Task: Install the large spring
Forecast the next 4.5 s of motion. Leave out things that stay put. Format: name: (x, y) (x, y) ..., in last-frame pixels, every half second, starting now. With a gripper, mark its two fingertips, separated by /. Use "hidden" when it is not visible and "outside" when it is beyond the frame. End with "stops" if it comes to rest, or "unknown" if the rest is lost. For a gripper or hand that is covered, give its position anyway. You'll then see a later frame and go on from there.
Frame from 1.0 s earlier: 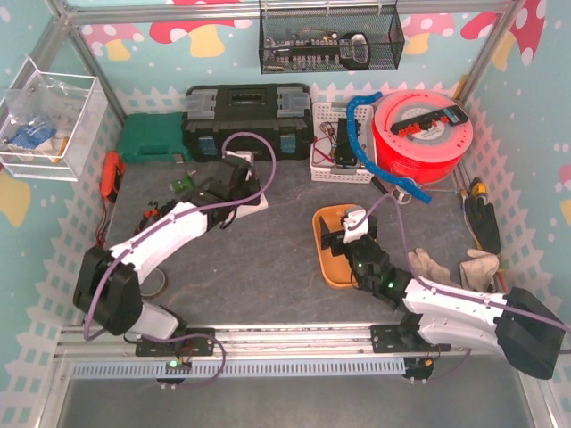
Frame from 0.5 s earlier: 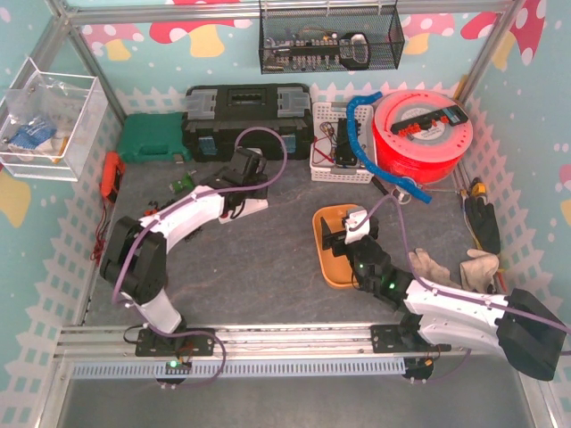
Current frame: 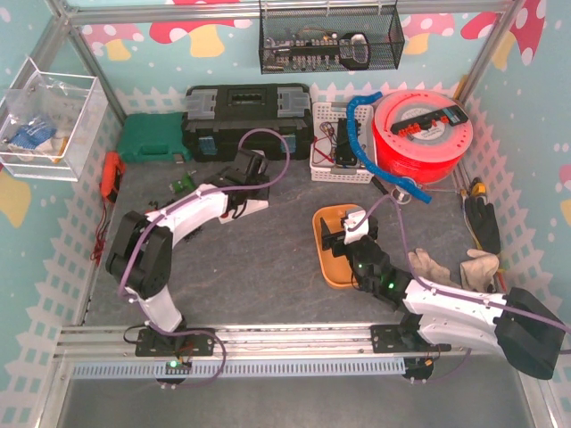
robot's left gripper: (256, 184)/(264, 185) (254, 182)/(263, 183) (255, 182)/(263, 183) (256, 191)/(266, 192) (249, 180)/(273, 182) (204, 178)/(237, 181) (193, 191)/(224, 195) (188, 183)/(220, 188) (182, 193)/(214, 198) (180, 191)/(212, 195)
robot's right gripper: (322, 219)/(357, 210) (323, 219)/(357, 210) (323, 219)/(357, 210) (322, 220)/(356, 210) (329, 215)/(364, 207) (391, 187)/(428, 193) (392, 195)/(426, 197) (390, 194)/(424, 194) stops

